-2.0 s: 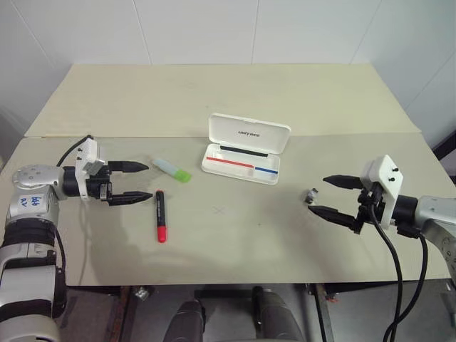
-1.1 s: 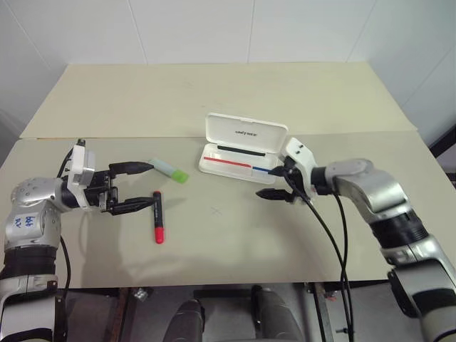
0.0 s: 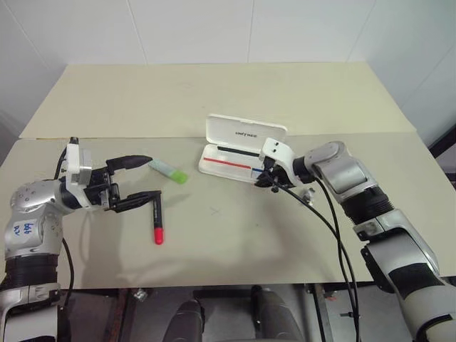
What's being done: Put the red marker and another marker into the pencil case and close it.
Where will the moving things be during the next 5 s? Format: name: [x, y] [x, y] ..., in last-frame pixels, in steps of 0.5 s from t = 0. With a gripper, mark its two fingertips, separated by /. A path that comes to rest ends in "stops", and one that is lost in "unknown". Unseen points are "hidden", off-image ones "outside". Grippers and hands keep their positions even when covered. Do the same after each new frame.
white pencil case: [243, 149] [248, 143] [240, 194] [240, 200] [239, 195] stops
red and black marker: [160, 216] [160, 216] [160, 216] [160, 216] [160, 216] [160, 216] [160, 216] [155, 216] [150, 214] [155, 163] [211, 158]
left gripper: [152, 159]/[162, 192] [162, 152]/[170, 185] [165, 159]/[170, 191] [154, 173]/[157, 205] [154, 175]/[158, 207] [155, 177]/[164, 205] [148, 186]/[170, 201] [151, 195]/[166, 204] [155, 203]/[162, 207] [163, 151]/[169, 157] [222, 146]/[227, 159]
right gripper: [257, 177]/[254, 185] [257, 177]/[254, 183] [262, 223]/[261, 229] [262, 229]/[263, 234] [260, 215]/[263, 239] [262, 203]/[265, 239] [274, 192]/[273, 229] [281, 190]/[279, 226] [287, 189]/[285, 224] [300, 194]/[298, 230] [303, 193]/[299, 229]

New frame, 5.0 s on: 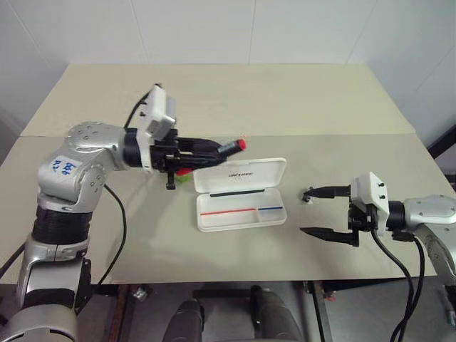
red and black marker: [211, 158] [234, 181] [249, 196] [243, 197] stops
green highlighter: [170, 170] [170, 170] [170, 170] [170, 170] hidden [170, 170] [170, 170] [170, 170] [170, 170] [168, 166] [181, 139]
left gripper: [222, 146]/[227, 159] [244, 171]/[247, 183] [256, 189]/[259, 199] [253, 182]/[262, 210] [258, 181]/[262, 218] [208, 139]/[213, 173] [178, 132]/[183, 161] [177, 143]/[179, 170] [175, 154]/[176, 180] [173, 157]/[176, 172] [185, 131]/[189, 144]
right gripper: [303, 193]/[299, 229] [311, 191]/[307, 227] [318, 191]/[312, 226] [316, 193]/[309, 227] [314, 197]/[308, 232] [312, 193]/[306, 229] [310, 191]/[304, 226] stops

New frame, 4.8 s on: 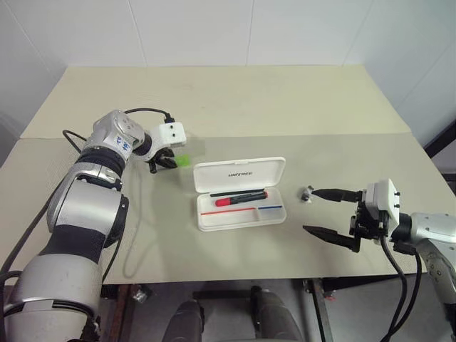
white pencil case: [240, 194] [240, 194] [240, 194] [240, 194] [240, 190] [240, 187] [241, 187] [240, 182] stops
green highlighter: [168, 162] [199, 104] [228, 127] [244, 187] [239, 207] [231, 207] [230, 207] [232, 204] stops
left gripper: [174, 155]/[177, 167] [202, 94]/[205, 109] [231, 115]/[234, 132] [251, 178]/[253, 194] [248, 198]/[250, 213] [240, 199]/[241, 213] [240, 200]/[241, 214] [241, 197]/[243, 210] stops
right gripper: [310, 192]/[303, 227] [310, 190]/[304, 226] [304, 185]/[300, 221] [302, 189]/[300, 224] [305, 195]/[304, 229] [308, 197]/[306, 231] [308, 197]/[305, 231] [309, 197]/[305, 231] stops

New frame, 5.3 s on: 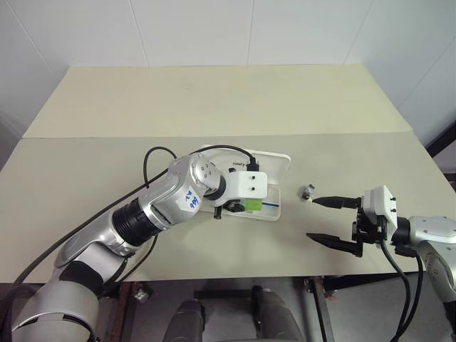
green highlighter: [234, 204] [232, 203] [227, 199] [226, 204] [225, 210] stops
small grey eraser: [309, 194] [309, 194] [309, 194] [309, 194] [309, 194] [309, 194] [309, 194] [309, 194] [309, 194] [312, 193] [298, 193]
left gripper: [244, 197]/[245, 209] [240, 196]/[242, 209] [236, 192]/[237, 204] [232, 196]/[234, 209] [232, 181]/[229, 214] [236, 176]/[234, 212] [240, 175]/[238, 212] [225, 167]/[223, 206] [203, 166]/[201, 204] [190, 165]/[189, 202] [184, 165]/[183, 201]
right gripper: [311, 200]/[306, 234] [311, 199]/[306, 233] [313, 200]/[307, 234] [314, 199]/[308, 233] [315, 199]/[308, 233] [316, 197]/[309, 230] [318, 187]/[308, 217] [317, 178]/[301, 200] [315, 181]/[295, 196] [314, 186]/[302, 195] [295, 189]/[291, 196]

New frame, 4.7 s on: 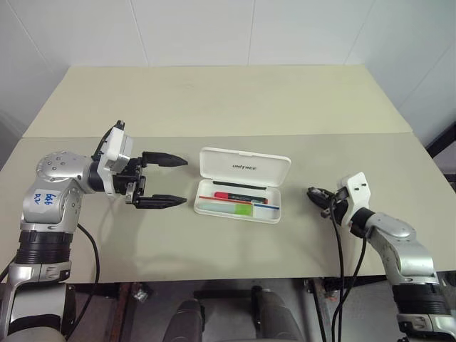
white pencil case: [241, 185] [241, 185] [241, 185] [241, 185] [241, 185] [241, 188] [241, 191] [241, 197] [241, 199] stops
small grey eraser: [314, 192] [287, 194] [272, 202] [272, 207] [272, 212] [271, 213] [271, 213] [271, 213] hidden hidden hidden
left gripper: [188, 163]/[187, 199] [181, 167]/[180, 202] [176, 164]/[176, 198] [176, 153]/[178, 187] [177, 142]/[180, 175] [188, 140]/[191, 165] [203, 153]/[204, 166] [214, 166]/[212, 170] [218, 174]/[216, 178] [221, 182]/[219, 185] [225, 181]/[223, 185]
right gripper: [312, 187]/[307, 193] [284, 189]/[281, 198] [271, 193]/[268, 207] [278, 187]/[275, 211] [286, 180]/[282, 214] [303, 183]/[299, 220] [315, 182]/[309, 219] [326, 181]/[318, 219] [337, 174]/[331, 212] [348, 167]/[344, 204] [352, 162]/[350, 200]

